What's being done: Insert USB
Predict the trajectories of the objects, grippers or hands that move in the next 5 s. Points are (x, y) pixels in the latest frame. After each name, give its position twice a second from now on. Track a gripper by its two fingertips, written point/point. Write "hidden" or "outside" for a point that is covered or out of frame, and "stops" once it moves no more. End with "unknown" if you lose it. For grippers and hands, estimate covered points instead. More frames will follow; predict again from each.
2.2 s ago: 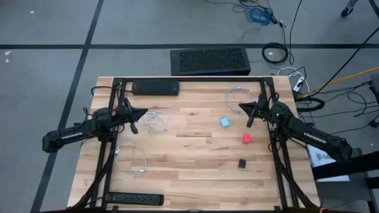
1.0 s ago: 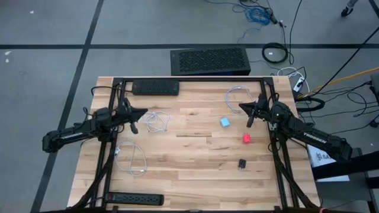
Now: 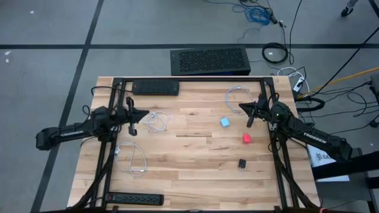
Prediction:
light blue USB charger: (224, 122) (224, 122) (224, 122) (224, 122) (224, 122) (224, 122) (225, 122) (220, 122) (213, 121) stops
robot's left gripper: (151, 113)/(151, 114) (159, 116)/(159, 116) (162, 116)/(162, 116) (163, 116)/(163, 116) (188, 117)/(188, 117) (215, 124)/(215, 125) (227, 124)/(227, 124) (220, 125)/(219, 125) (210, 116)/(210, 116) (195, 110)/(195, 110) (187, 114)/(187, 114)
robot's right gripper: (238, 104)/(238, 104) (239, 102)/(239, 102) (237, 104)/(237, 104) (232, 113)/(233, 112) (232, 114)/(233, 113) (232, 113)/(233, 112) (232, 113)/(233, 112) (232, 113)/(233, 112) (230, 116)/(231, 115) (223, 120)/(224, 117) (211, 126)/(213, 117)

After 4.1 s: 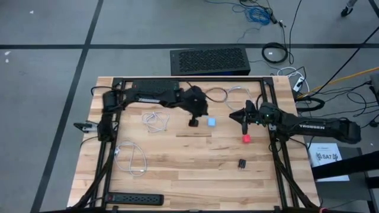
light blue USB charger: (211, 121) (211, 121) (211, 121) (211, 121) (203, 120) (194, 120) (193, 120) (192, 120) stops
robot's left gripper: (206, 113)/(206, 113) (192, 111)/(192, 111) (187, 115)/(187, 115) (187, 115)/(187, 116) (187, 121)/(186, 121) (189, 119)/(188, 124) (192, 120)/(190, 128) (192, 122)/(191, 124) (191, 122)/(191, 123) (188, 115)/(187, 122) (188, 117)/(187, 125)
robot's right gripper: (229, 116)/(229, 115) (218, 123)/(220, 117) (211, 126)/(212, 117) (210, 125)/(211, 119) (202, 127)/(203, 123) (196, 125)/(197, 121) (193, 125)/(194, 121) stops

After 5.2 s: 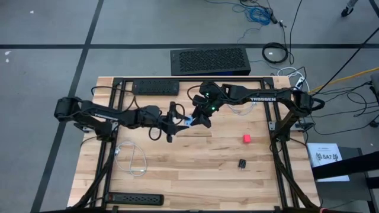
light blue USB charger: (189, 120) (188, 120) (188, 121) (187, 120) (186, 120) (182, 111) (177, 101) (172, 90) (171, 87) stops
robot's left gripper: (190, 120)/(189, 128) (190, 120)/(190, 124) (189, 118)/(188, 124) (190, 120)/(189, 127) (190, 120)/(190, 125) (185, 107)/(185, 112) (164, 85)/(166, 89) (172, 87)/(173, 90) stops
robot's right gripper: (191, 124)/(191, 120) (190, 123)/(190, 119) (190, 124)/(190, 119) (190, 124)/(189, 120) (190, 124)/(189, 119) (194, 119)/(194, 112) (199, 113)/(199, 109) stops

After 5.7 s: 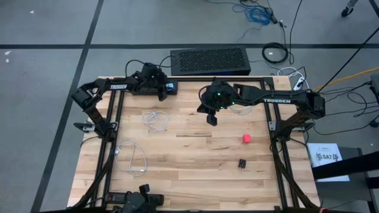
light blue USB charger: (169, 86) (168, 86) (174, 92) (182, 100) (185, 105) (185, 105) (188, 100) (192, 97) (194, 99) (193, 103) (188, 108)
wide black power strip: (155, 88) (154, 88) (156, 89) (156, 90) (156, 90) (156, 90) (156, 90) (156, 90) (159, 91) (166, 96) (176, 106)
robot's left gripper: (169, 84)/(170, 88) (167, 85)/(168, 89) (175, 91)/(175, 95) (187, 103)/(186, 107) (189, 105)/(189, 110) (189, 106)/(188, 110) (188, 97)/(189, 106) (160, 83)/(161, 89) (149, 86)/(149, 87) (164, 98)/(165, 99) (171, 103)/(171, 104)
robot's right gripper: (197, 111)/(197, 110) (197, 111)/(197, 111) (200, 113)/(200, 113) (191, 110)/(191, 106) (187, 109)/(188, 103) (186, 107)/(187, 104) (188, 103)/(189, 100) (194, 98)/(195, 95) (195, 99)/(196, 96) (194, 104)/(195, 101) (188, 109)/(189, 107)

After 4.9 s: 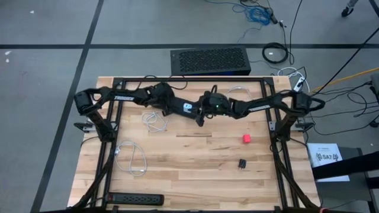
light blue USB charger: (188, 108) (187, 110) (188, 108) (187, 108) (186, 108) (172, 124) (150, 149) (146, 157) (146, 157) hidden hidden
wide black power strip: (176, 106) (176, 106) (176, 106) (176, 106) (176, 106) (176, 106) (176, 106) (172, 106) (167, 106) stops
tightly coiled white cable: (155, 121) (155, 121) (155, 121) (155, 121) (155, 121) (153, 122) (149, 124) stops
robot's left gripper: (171, 103)/(171, 104) (171, 103)/(171, 103) (171, 103)/(172, 103) (171, 103)/(171, 103) (171, 103)/(171, 103) (171, 103)/(171, 103) (171, 103)/(171, 103) (169, 100)/(169, 100) (157, 129)/(158, 130) (147, 147)/(148, 153) (146, 155)/(148, 163)
robot's right gripper: (188, 108)/(189, 106) (188, 110)/(189, 108) (189, 108)/(190, 106) (189, 109)/(190, 106) (188, 110)/(188, 108) (190, 111)/(191, 110) (187, 113)/(188, 113) (186, 117)/(187, 114) (186, 122)/(187, 117) (186, 126)/(187, 120) (186, 127)/(187, 121)

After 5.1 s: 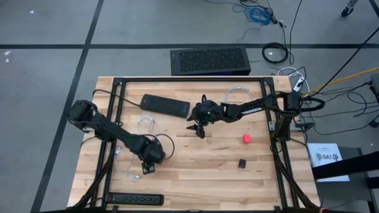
light blue USB charger: hidden hidden (192, 125) (195, 107) (195, 88) (195, 87) (195, 86) (199, 85) (203, 88) (204, 94) (202, 93)
robot's left gripper: (148, 155)/(149, 163) (171, 142)/(171, 146) (196, 124)/(197, 128) (201, 100)/(202, 102) (199, 85)/(199, 87) (199, 84)/(199, 86) (199, 84)/(199, 86) (200, 88)/(200, 92) (200, 93)/(201, 99) (196, 94)/(198, 102) (197, 98)/(198, 105)
robot's right gripper: (187, 128)/(187, 121) (195, 124)/(196, 116) (204, 121)/(206, 114) (207, 116)/(210, 108) (202, 102)/(207, 94) (194, 96)/(201, 88) (192, 91)/(199, 84) (195, 89)/(201, 84) (203, 93)/(209, 88) (203, 98)/(207, 94) (200, 101)/(203, 97)

